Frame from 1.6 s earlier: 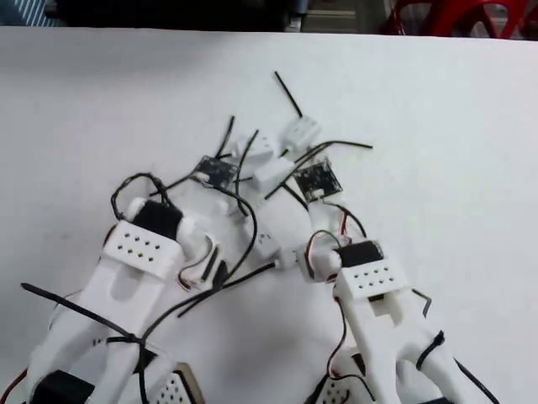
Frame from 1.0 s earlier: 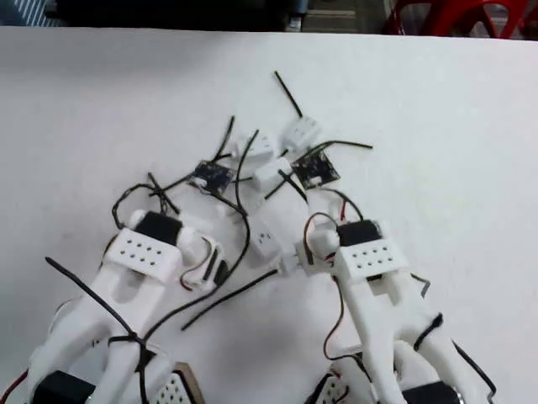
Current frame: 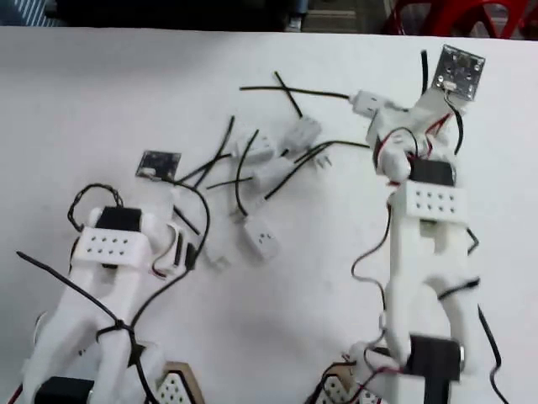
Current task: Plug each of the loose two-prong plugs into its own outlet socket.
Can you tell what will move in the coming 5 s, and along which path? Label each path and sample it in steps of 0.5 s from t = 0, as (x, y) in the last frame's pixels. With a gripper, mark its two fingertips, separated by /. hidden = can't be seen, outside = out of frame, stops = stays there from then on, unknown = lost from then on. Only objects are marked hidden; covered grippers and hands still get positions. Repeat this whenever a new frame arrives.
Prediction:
white outlet socket with black cord: (368, 104) (365, 119) (363, 128) (363, 128) (363, 128) (363, 128) (363, 128) (363, 128) (363, 128) (363, 128) hidden
white two-prong plug with black cord: (388, 108) hidden hidden hidden (380, 126) (380, 126) (380, 126) (380, 126) (380, 126) (380, 126) hidden
white outlet socket with black cord: (261, 238) (261, 238) (261, 238) (261, 238) (261, 238) (261, 238) (262, 239) (268, 243) (280, 243) (294, 237) (288, 235)
white two-prong plug with black cord: (247, 210) (247, 210) (247, 210) (247, 210) (247, 210) (247, 210) (246, 210) (250, 212) (258, 197) (276, 164) (310, 174)
left gripper: (193, 252)/(175, 249) (193, 252)/(175, 249) (193, 252)/(175, 249) (184, 246)/(165, 244) (170, 237)/(151, 237) stops
right gripper: (382, 109)/(396, 113) (375, 119)/(391, 122) (362, 122)/(386, 124) (321, 131)/(351, 129) (260, 168)/(287, 161) (243, 199)/(269, 190) (243, 209)/(267, 199) (247, 211)/(265, 204) (252, 194)/(266, 189) (268, 159)/(283, 156) (303, 166)/(317, 163)

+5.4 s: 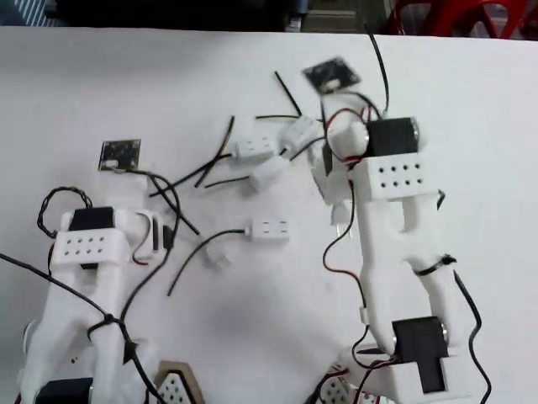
white two-prong plug with black cord: (340, 215) (328, 230) (322, 229) hidden (328, 238) (329, 239) (336, 241) (335, 242) (336, 242) (338, 244) (331, 231)
left gripper: (170, 236)/(151, 235) (170, 236)/(151, 235) (171, 231)/(152, 231) (171, 231)/(152, 231) (171, 231)/(152, 231) (171, 231)/(152, 231) (171, 231)/(152, 231) (171, 231)/(152, 231) (171, 231)/(152, 231) (171, 231)/(152, 231) (178, 226)/(160, 225)
right gripper: (330, 203)/(344, 199) (319, 229)/(332, 223) (314, 236)/(327, 230) (316, 242)/(329, 236) (321, 239)/(336, 233) (321, 242)/(339, 234) (328, 243)/(346, 236) (328, 244)/(347, 236) (328, 244)/(347, 236) (330, 245)/(343, 238) (324, 234)/(337, 228)

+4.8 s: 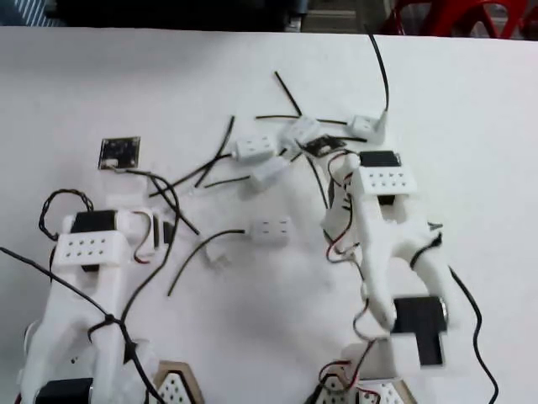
white two-prong plug with black cord: (338, 236) (321, 223) (312, 209) (310, 212) (290, 218) (261, 228) (250, 239) hidden (280, 237) (301, 227) hidden
left gripper: (171, 231)/(152, 231) (190, 219)/(171, 216) (225, 198)/(205, 193) (213, 192)/(189, 186) (231, 203)/(190, 191) (243, 217)/(198, 196) (243, 221)/(202, 198) (250, 235)/(215, 208) (243, 215)/(197, 191) (227, 205)/(174, 194) (227, 209)/(175, 196)
right gripper: (331, 237)/(344, 231) (314, 228)/(328, 224) (303, 208)/(319, 205) (301, 212)/(317, 210) (283, 218)/(299, 214) (252, 230)/(268, 224) (241, 240)/(257, 232) (233, 254)/(246, 241) (255, 237)/(269, 229) (279, 222)/(294, 219) (278, 227)/(291, 222)

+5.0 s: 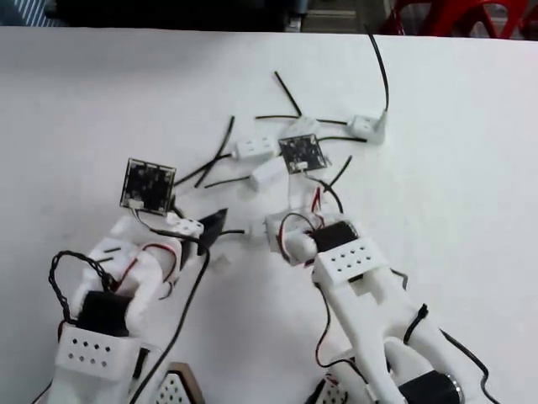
white outlet socket with black cord: (269, 231) (269, 231) (268, 231) (268, 230) (268, 234) (272, 250) (276, 256) (279, 263) (283, 269) (283, 271) (284, 273)
right gripper: (278, 227)/(291, 222) (281, 229)/(293, 224) (280, 228)/(293, 223) (278, 226)/(291, 221) (275, 228)/(288, 222) (280, 246)/(293, 240) (284, 251)/(297, 245) (288, 252)/(301, 247) (292, 254)/(305, 249) (291, 257)/(304, 252) (290, 260)/(304, 254)

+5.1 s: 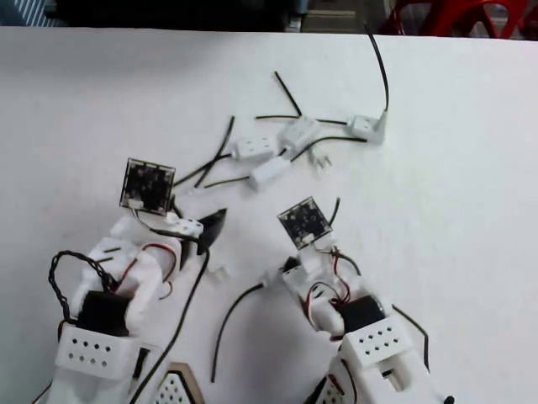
white outlet socket with black cord: (284, 274) (311, 232) (357, 174) (381, 181) hidden hidden hidden hidden hidden hidden (366, 170)
white two-prong plug with black cord: (302, 266) (329, 225) (377, 171) (398, 175) hidden hidden hidden hidden hidden hidden hidden
white two-prong plug with black cord: (319, 157) (319, 157) (319, 157) (319, 157) (319, 157) hidden hidden hidden hidden hidden (282, 190)
white outlet socket with black cord: (301, 134) (301, 134) (301, 134) (301, 134) (301, 134) (301, 134) (301, 134) (301, 134) (287, 130) (270, 124) (246, 116)
white outlet socket with black cord: (270, 173) (270, 173) (270, 173) (270, 173) (270, 173) (270, 173) (270, 173) (270, 173) (268, 177) (265, 181) (260, 181)
right gripper: (290, 261)/(303, 255) (322, 220)/(337, 218) (372, 167)/(389, 170) (375, 174)/(393, 173) (337, 168)/(364, 163) (307, 170)/(334, 163) (301, 166)/(328, 158) (308, 158)/(328, 151) (303, 154)/(319, 150) (295, 153)/(307, 150) (280, 179)/(293, 173)

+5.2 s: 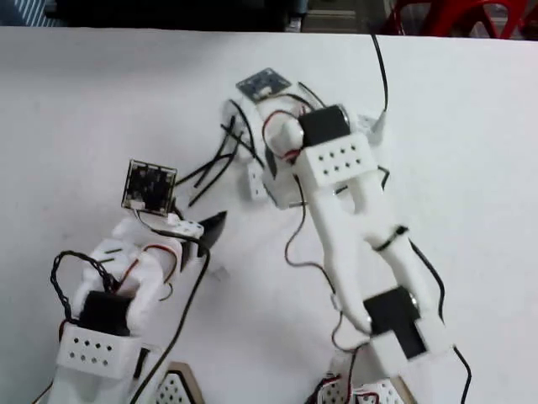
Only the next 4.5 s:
white two-prong plug with black cord: (282, 190) (288, 234) (286, 239) (285, 245) (274, 240) (267, 238) (271, 242) (276, 249) (274, 250) (272, 251)
right gripper: (277, 194)/(289, 187) (282, 237)/(293, 230) (280, 243)/(292, 235) (279, 249)/(291, 241) (269, 246)/(280, 237) (262, 244)/(273, 235) (266, 248)/(277, 239) (271, 253)/(283, 245) (269, 255)/(280, 246) (266, 255)/(278, 247)

